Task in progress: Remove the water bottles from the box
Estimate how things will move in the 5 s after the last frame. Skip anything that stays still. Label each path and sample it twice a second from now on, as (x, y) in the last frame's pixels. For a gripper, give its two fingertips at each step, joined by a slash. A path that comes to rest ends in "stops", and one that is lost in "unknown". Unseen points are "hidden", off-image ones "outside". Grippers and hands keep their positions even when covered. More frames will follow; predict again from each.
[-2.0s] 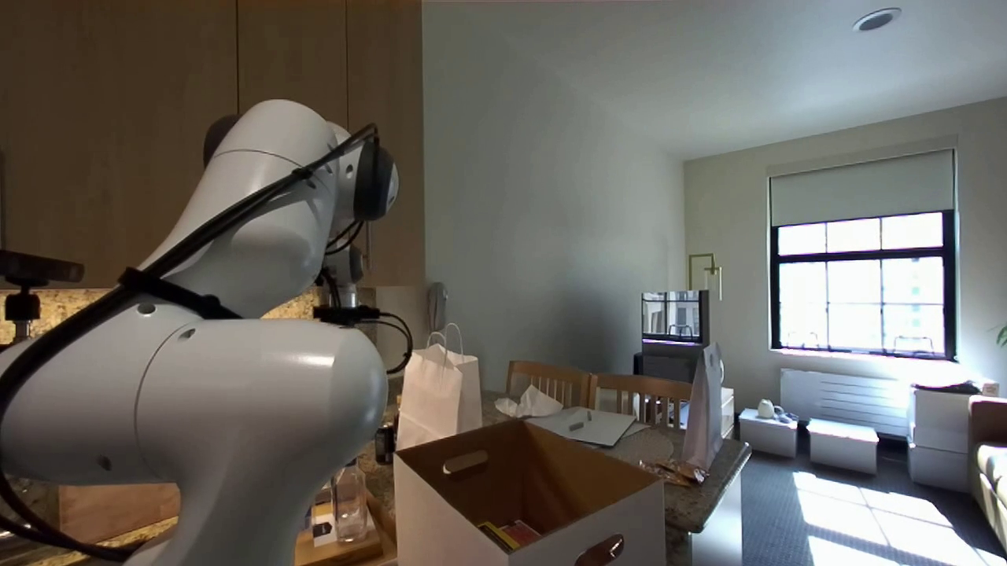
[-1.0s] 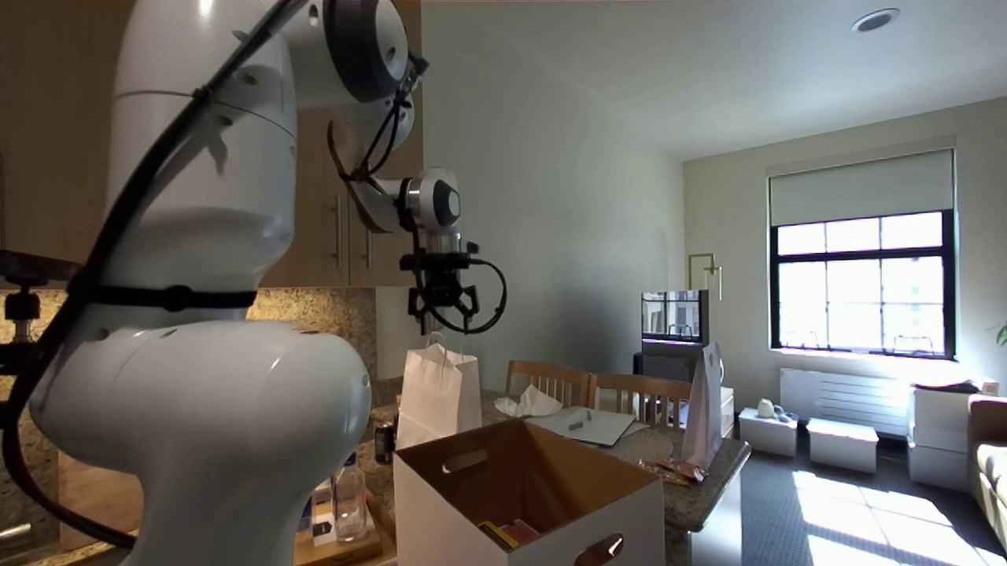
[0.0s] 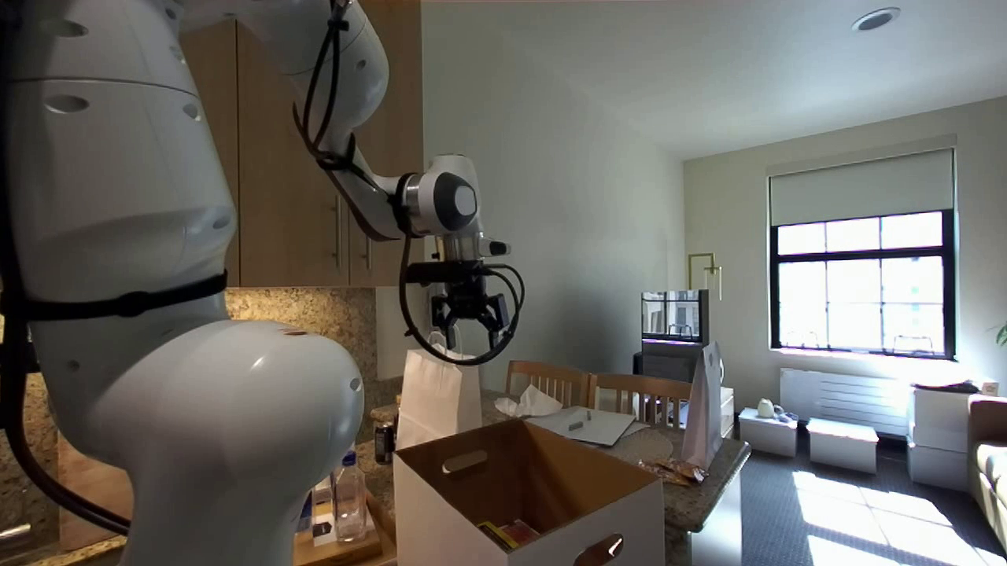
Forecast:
gripper: (493, 351)/(454, 349) (503, 353)/(464, 351) (569, 350)/(533, 344) (585, 381)/(555, 369) (605, 420)/(579, 406) (593, 439)/(565, 433) (595, 442)/(561, 444) (598, 458)/(563, 469) (609, 465)/(574, 479) (603, 499)/(567, 512) (608, 506)/(573, 518)

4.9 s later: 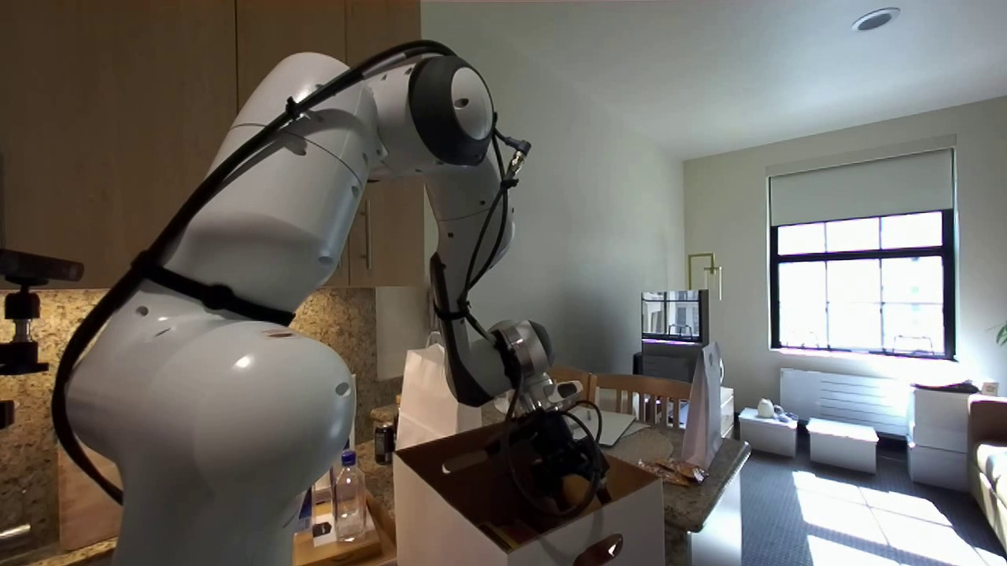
gripper: (607, 505)/(572, 516) (619, 516)/(584, 530) (631, 519)/(597, 531) (633, 532)/(608, 540) (621, 525)/(608, 528) (619, 525)/(607, 528) (614, 509)/(613, 510) (610, 500)/(602, 502) (615, 509)/(593, 507) (650, 529)/(619, 527) (640, 535)/(622, 534)

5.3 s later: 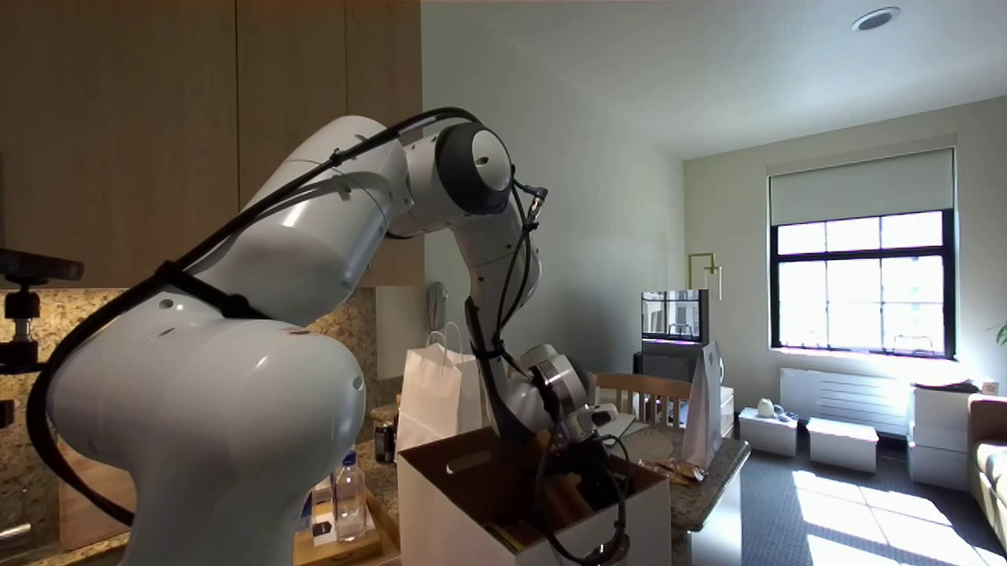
clear water bottle with blue cap: hidden hidden hidden hidden (535, 332) (482, 330) (454, 348) (423, 379) hidden hidden hidden
gripper: (635, 534)/(624, 533) (633, 520)/(622, 519) (622, 436)/(612, 433) (615, 331)/(606, 329) (545, 291)/(536, 291) (475, 297)/(464, 298) (476, 299)/(465, 300) (431, 349)/(419, 350) (376, 357)/(364, 359) (342, 366)/(329, 369) (324, 371)/(309, 372)

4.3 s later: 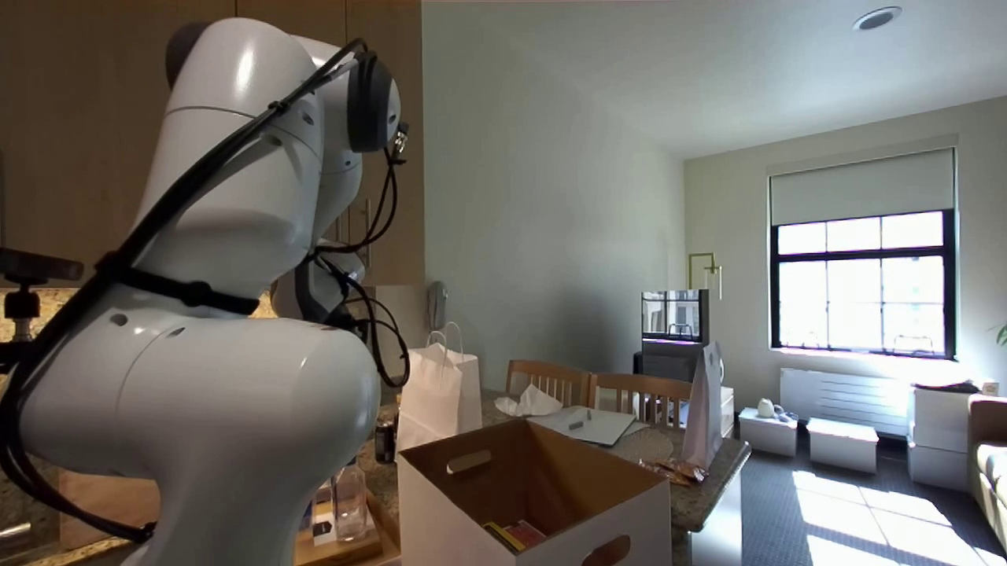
gripper: (361, 356)/(348, 358) (328, 370)/(313, 372) (328, 383)/(313, 383) (312, 400)/(294, 401) (320, 390)/(290, 391) (326, 383)/(282, 383) (336, 384)/(292, 385) (409, 372)/(369, 380) (490, 371)/(449, 373) (490, 404)/(453, 391) (499, 409)/(466, 399)

